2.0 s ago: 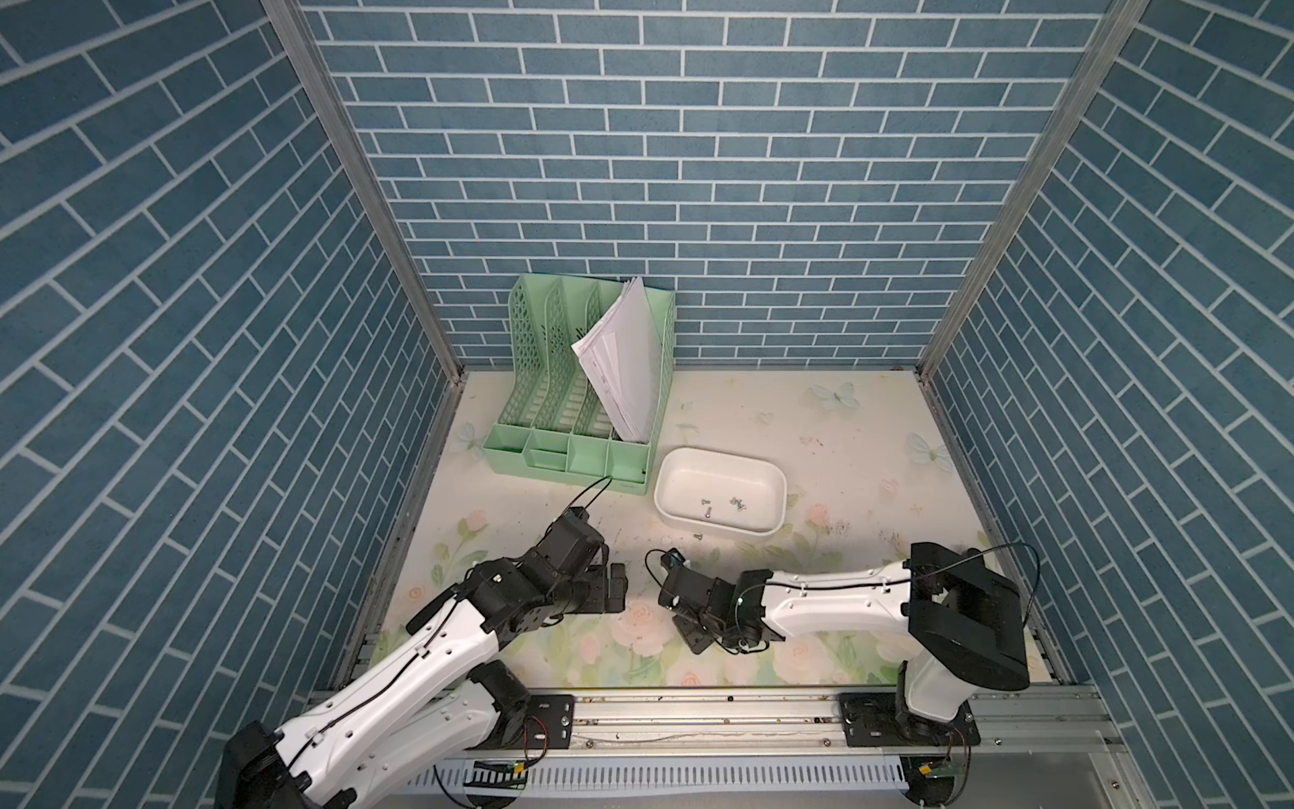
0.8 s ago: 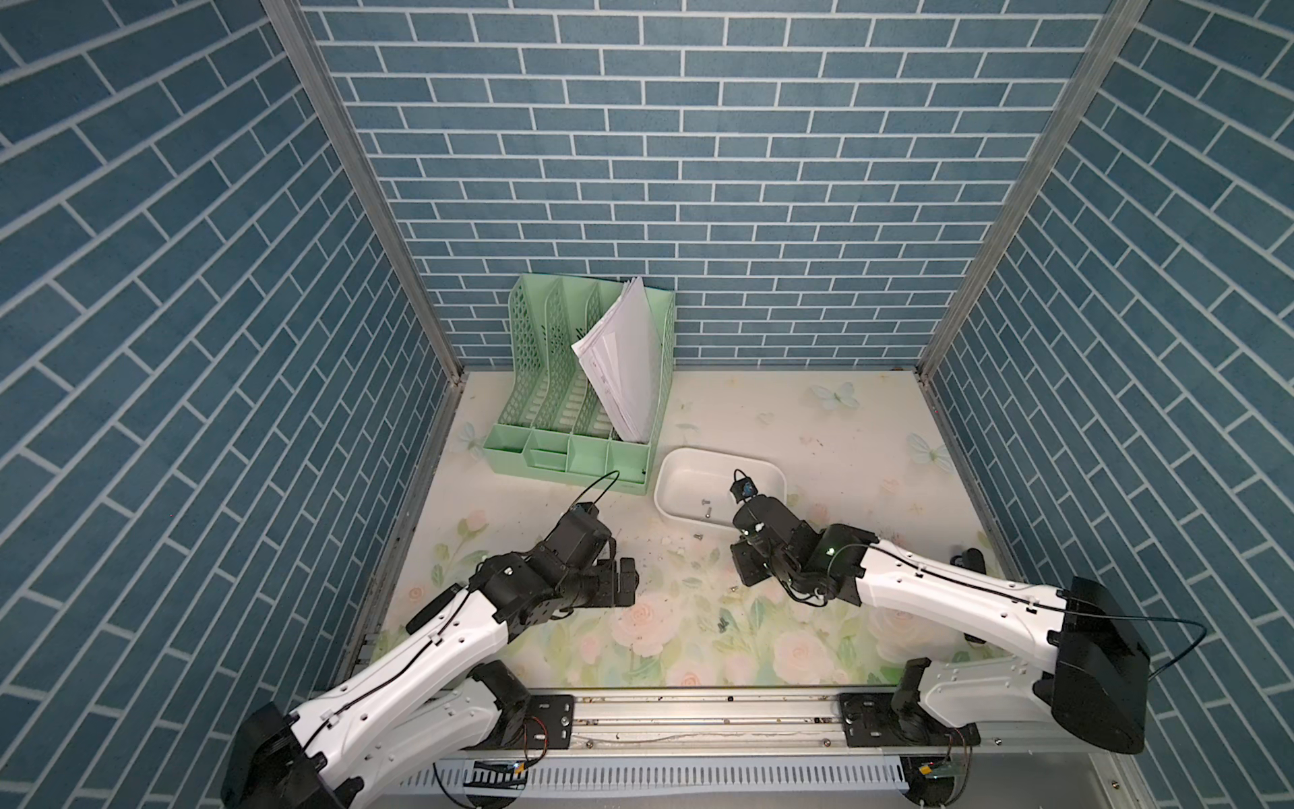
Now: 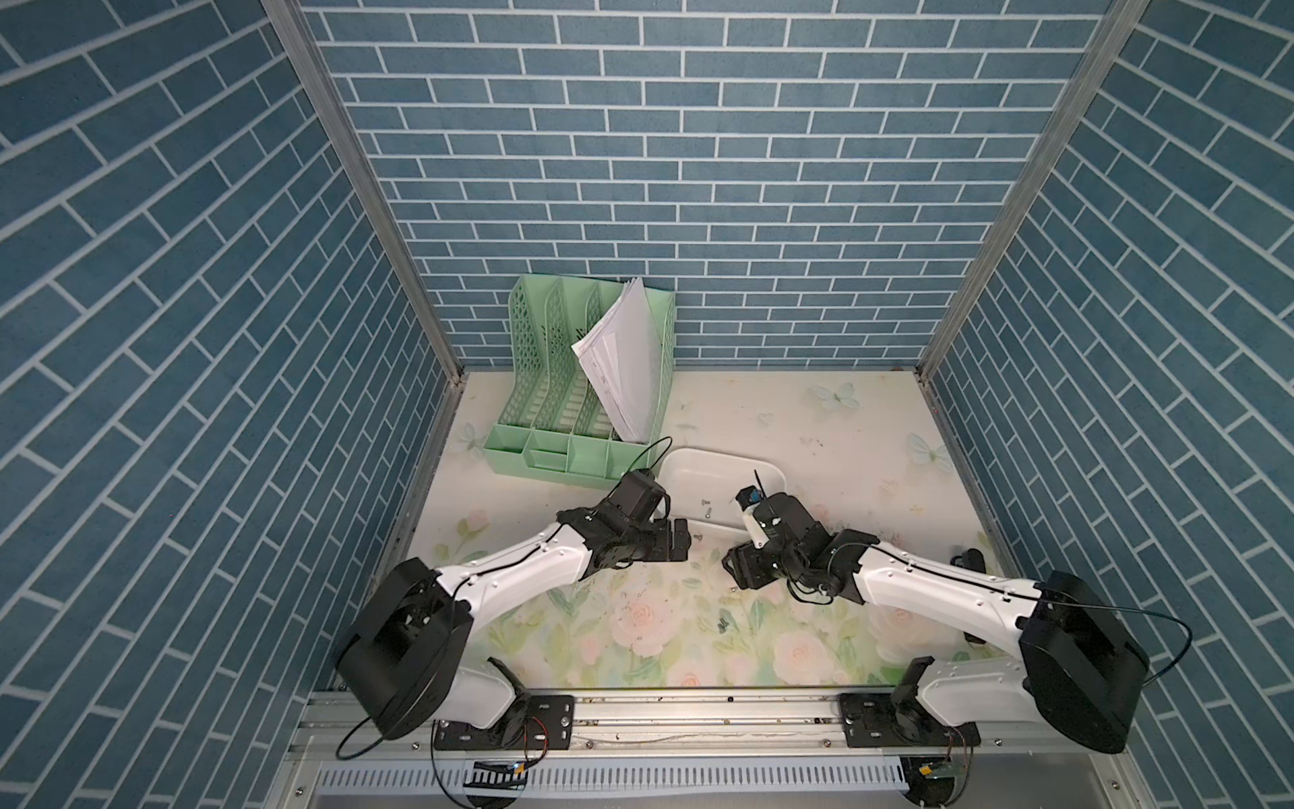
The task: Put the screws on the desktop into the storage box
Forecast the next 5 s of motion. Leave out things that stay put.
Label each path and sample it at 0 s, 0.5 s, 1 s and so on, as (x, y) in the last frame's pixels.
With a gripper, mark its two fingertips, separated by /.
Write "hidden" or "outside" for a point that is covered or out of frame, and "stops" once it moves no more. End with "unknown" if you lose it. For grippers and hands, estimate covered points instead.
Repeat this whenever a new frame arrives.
white storage box: (720, 491) (722, 481) (728, 465) stops
robot's left gripper: (642, 542)/(689, 540) (662, 520)/(708, 521) (670, 499)/(716, 499) (667, 493)/(713, 492) (640, 510)/(688, 512) (594, 559)/(646, 563) stops
robot's right gripper: (724, 562)/(752, 549) (729, 544)/(757, 535) (729, 532)/(756, 524) (733, 548)/(761, 536) (729, 583)/(751, 570) (727, 593)/(744, 583) stops

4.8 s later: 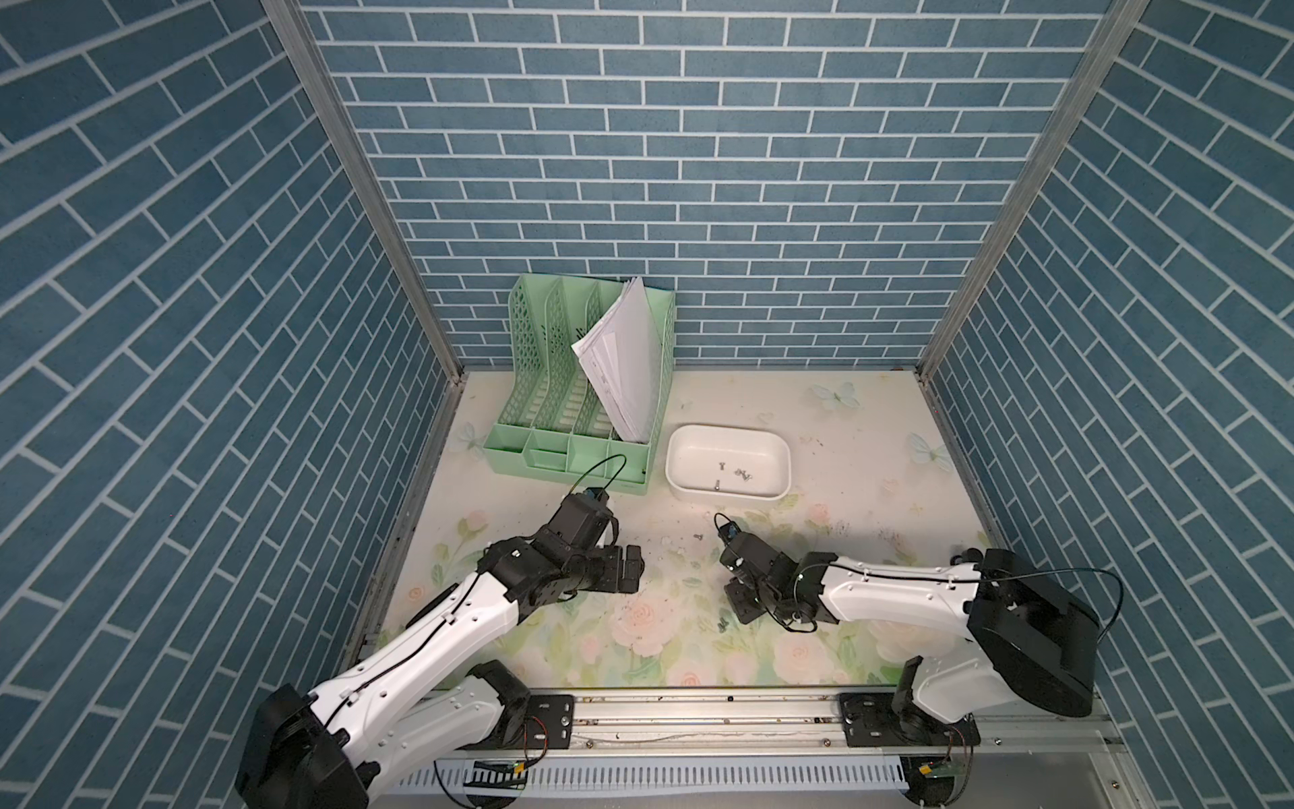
robot's left gripper: (591, 563)/(642, 567) (592, 563)/(643, 566) (593, 564)/(643, 568) (593, 564)/(644, 568) (595, 564)/(646, 568) (630, 549)/(680, 557) (670, 534)/(713, 543) (684, 534)/(711, 540) (694, 534)/(707, 537) stops
robot's right gripper: (733, 592)/(740, 588) (730, 556)/(738, 552) (741, 485)/(749, 482) (727, 467)/(748, 458) (727, 491)/(772, 470) (744, 557)/(788, 531) (764, 573)/(805, 547) stops

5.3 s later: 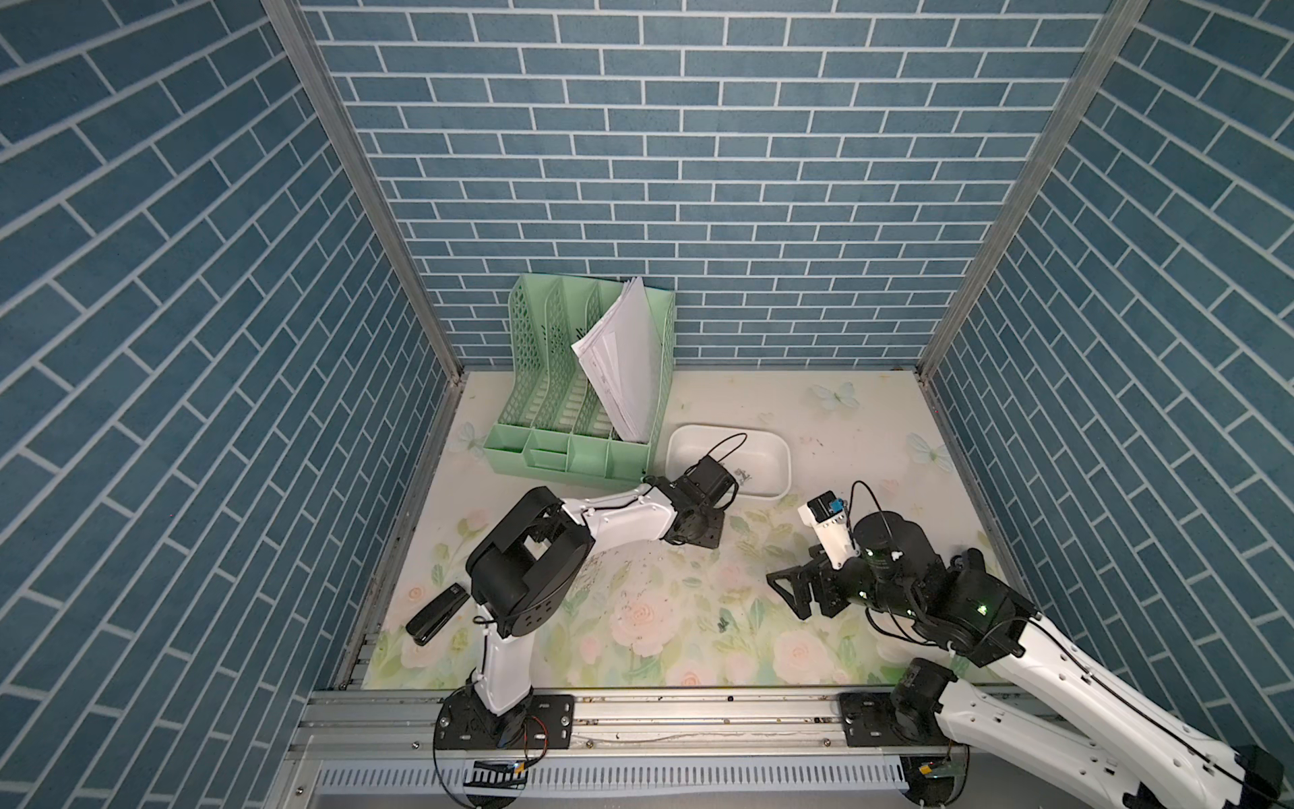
robot's left gripper: (694, 528)/(714, 533) (695, 520)/(717, 525) (686, 517)/(708, 522) (686, 511)/(706, 515) (693, 510)/(704, 512) (697, 511)/(702, 512) (699, 520)/(705, 521) (713, 484)/(719, 485) (693, 464)/(725, 465) (684, 459)/(729, 460) (636, 493)/(685, 498)
robot's right gripper: (768, 579)/(809, 553) (768, 579)/(809, 553) (768, 579)/(809, 553) (768, 579)/(809, 553) (768, 579)/(809, 553) (768, 579)/(809, 553) (768, 578)/(809, 553) (769, 577)/(810, 552) (770, 577)/(811, 551) (767, 577)/(809, 552) (750, 602)/(790, 575)

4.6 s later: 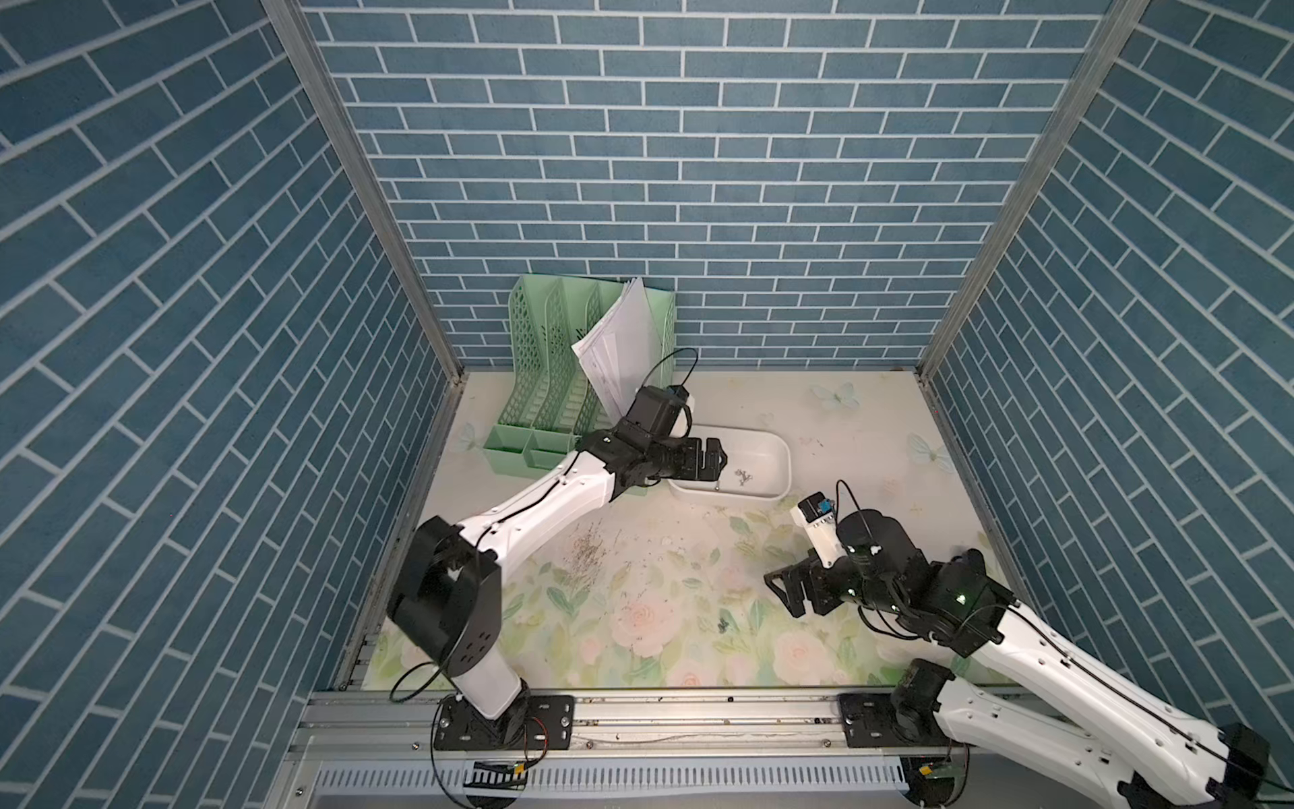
robot's left gripper: (679, 457)/(725, 459) (622, 508)/(671, 514) (573, 558)/(625, 561) stops
robot's right gripper: (765, 578)/(808, 554) (744, 608)/(782, 581) (723, 630)/(747, 611) (718, 632)/(734, 618) (715, 639)/(727, 627) (711, 638)/(722, 628) (705, 634)/(719, 622) (706, 621)/(721, 609) (702, 613)/(714, 603) (701, 609)/(707, 604) (704, 600)/(708, 596)

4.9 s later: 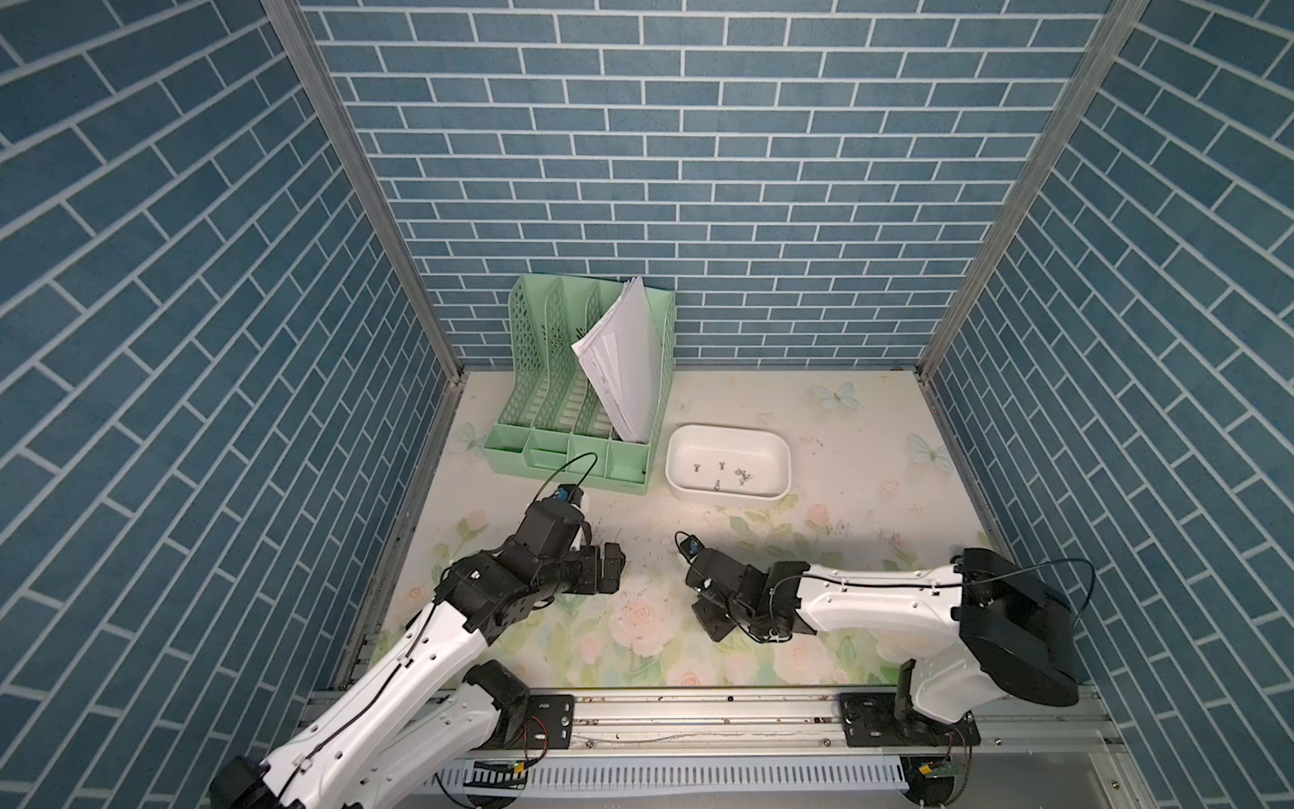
robot's left gripper: (571, 557)/(624, 560) (571, 558)/(624, 560) (571, 558)/(624, 560) (570, 558)/(623, 560) (570, 560)/(623, 560) (613, 563)/(664, 564) (670, 566)/(716, 570) (697, 578)/(721, 580) (699, 588)/(720, 590) stops
robot's right gripper: (702, 604)/(706, 600) (734, 567)/(739, 563) (760, 488)/(765, 486) (744, 455)/(753, 451) (748, 474)/(782, 460) (764, 550)/(806, 528) (787, 586)/(828, 566) stops

